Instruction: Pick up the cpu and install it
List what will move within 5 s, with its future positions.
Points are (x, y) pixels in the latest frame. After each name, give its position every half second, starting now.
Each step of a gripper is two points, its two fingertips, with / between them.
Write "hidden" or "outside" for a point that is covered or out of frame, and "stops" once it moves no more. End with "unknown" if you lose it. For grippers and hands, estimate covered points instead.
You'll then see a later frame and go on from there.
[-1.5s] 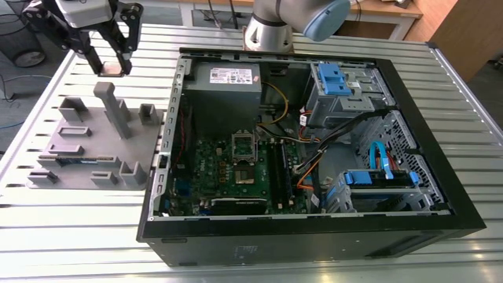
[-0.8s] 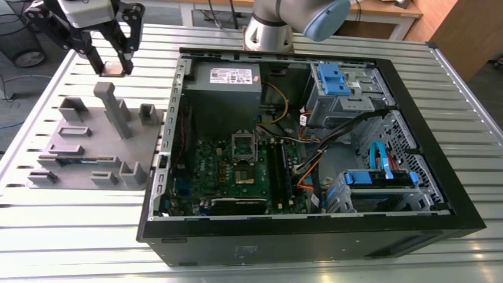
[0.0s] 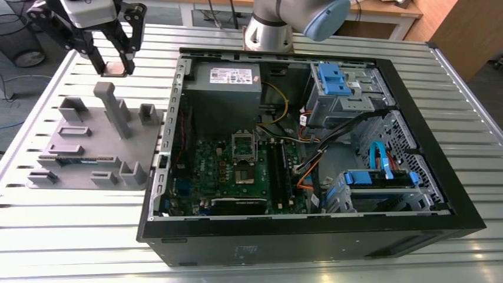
square silver CPU: (114, 69) (115, 69) (117, 69) (118, 69) (120, 69) (122, 70) (124, 70) (126, 70) (128, 70) (131, 71) (134, 71)
gripper: (132, 75)/(108, 75) (133, 75)/(109, 75) (134, 75)/(110, 75) (135, 75)/(111, 75) (137, 75)/(113, 75) (139, 75)/(115, 75) (141, 75)/(117, 75) (143, 75)/(119, 75) (146, 75)/(121, 76) (148, 75)/(124, 76) (151, 75)/(127, 76)

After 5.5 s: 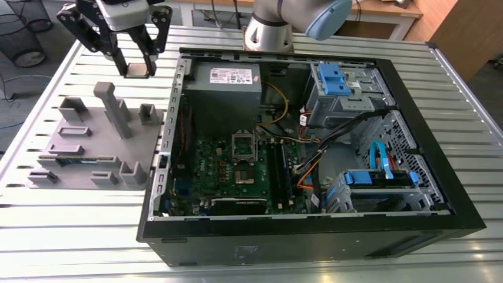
square silver CPU: (137, 71) (139, 71) (142, 71) (146, 71) (149, 72) (151, 72) (154, 72) (157, 72) (160, 72) (163, 72) (166, 72)
gripper: (153, 76)/(129, 76) (156, 76)/(132, 76) (159, 76)/(135, 76) (162, 76)/(138, 76) (165, 76)/(141, 76) (168, 76)/(144, 76) (171, 76)/(147, 76) (174, 76)/(150, 76) (177, 76)/(153, 77) (180, 76)/(156, 77) (182, 76)/(159, 77)

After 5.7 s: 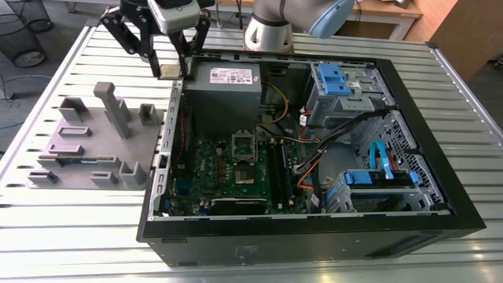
square silver CPU: (170, 72) (172, 72) (174, 72) (177, 72) (180, 72) (180, 72) (183, 72) (186, 72) (189, 72) (193, 72) (197, 72)
gripper: (186, 77)/(162, 77) (188, 77)/(164, 77) (190, 77)/(167, 77) (192, 77)/(168, 77) (195, 77)/(171, 77) (195, 77)/(172, 77) (197, 77)/(173, 77) (200, 76)/(177, 77) (204, 76)/(180, 76) (207, 76)/(184, 76) (211, 76)/(188, 76)

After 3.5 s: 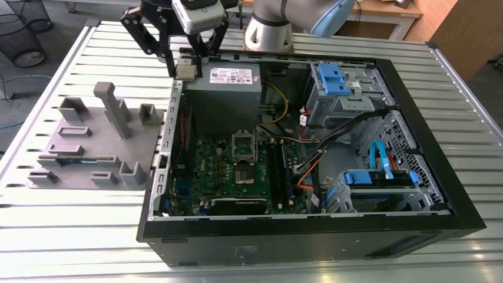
square silver CPU: (186, 72) (189, 72) (193, 72) (197, 72) (201, 72) (205, 72) (209, 72) (212, 72) (217, 71) (220, 71) (223, 71)
gripper: (200, 76)/(177, 77) (204, 76)/(180, 76) (207, 76)/(184, 76) (211, 76)/(188, 76) (215, 76)/(192, 76) (219, 75)/(196, 76) (223, 75)/(200, 75) (226, 75)/(204, 75) (230, 74)/(207, 75) (233, 74)/(210, 74) (236, 74)/(213, 74)

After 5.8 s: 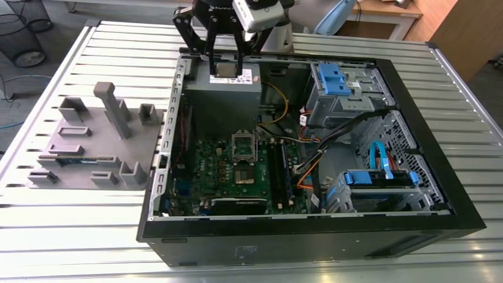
square silver CPU: (226, 71) (226, 71) (226, 72) (226, 73) (226, 73) (226, 74) (226, 76) (226, 77) (226, 78) stops
gripper: (239, 74)/(216, 74) (239, 74)/(216, 74) (239, 75)/(216, 75) (239, 76)/(216, 76) (239, 77)/(216, 77) (239, 78)/(216, 78) (239, 79)/(216, 79) (239, 80)/(216, 80) (239, 81)/(216, 81) stops

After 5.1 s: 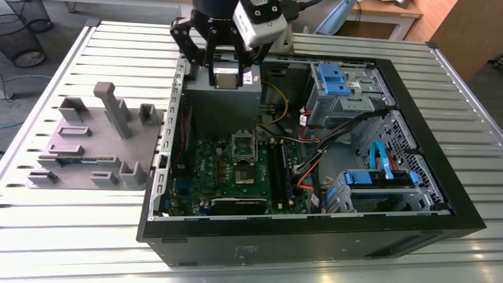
square silver CPU: (226, 82) (226, 84) (226, 88) (226, 91) (226, 93) (226, 93) (228, 93) (231, 93) (233, 94) stops
gripper: (239, 84)/(216, 85) (240, 87)/(216, 87) (240, 91)/(216, 91) (240, 95)/(216, 95) (240, 96)/(216, 96) (240, 96)/(216, 96) (241, 96)/(216, 96) (244, 96)/(219, 96) (248, 96)/(224, 96) (252, 96)/(227, 97) (252, 96)/(228, 97)

